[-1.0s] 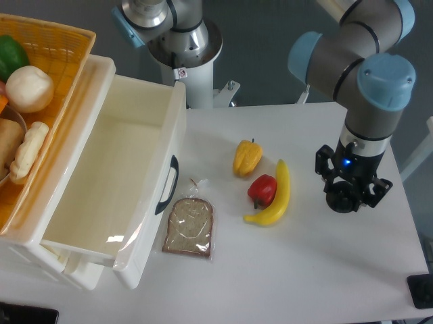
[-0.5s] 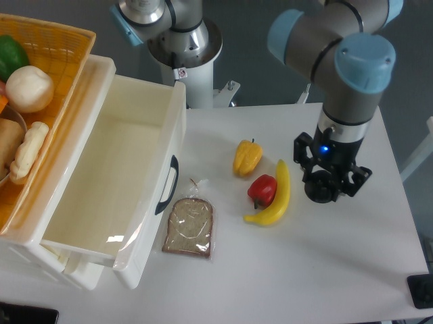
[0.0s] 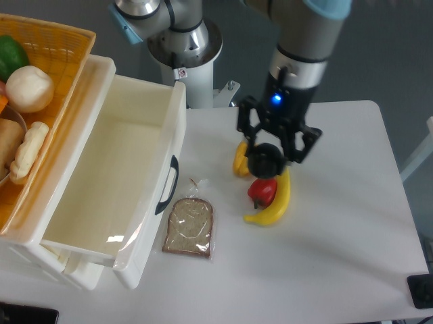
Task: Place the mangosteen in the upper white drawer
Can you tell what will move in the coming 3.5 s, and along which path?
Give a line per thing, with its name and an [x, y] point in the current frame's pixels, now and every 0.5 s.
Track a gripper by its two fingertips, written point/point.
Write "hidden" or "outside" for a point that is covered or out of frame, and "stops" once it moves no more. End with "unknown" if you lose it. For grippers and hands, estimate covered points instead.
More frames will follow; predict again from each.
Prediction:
dark round mangosteen: [265, 161] [160, 129] [142, 139] [131, 159] [126, 186] [121, 214] [119, 235] [118, 243]
gripper: [266, 164]/[266, 164] [152, 129]/[152, 129] [133, 136]/[133, 136] [126, 157]/[125, 155] [122, 167]/[112, 152] [128, 174]/[104, 140] [154, 175]/[123, 144] [261, 185]/[220, 162]

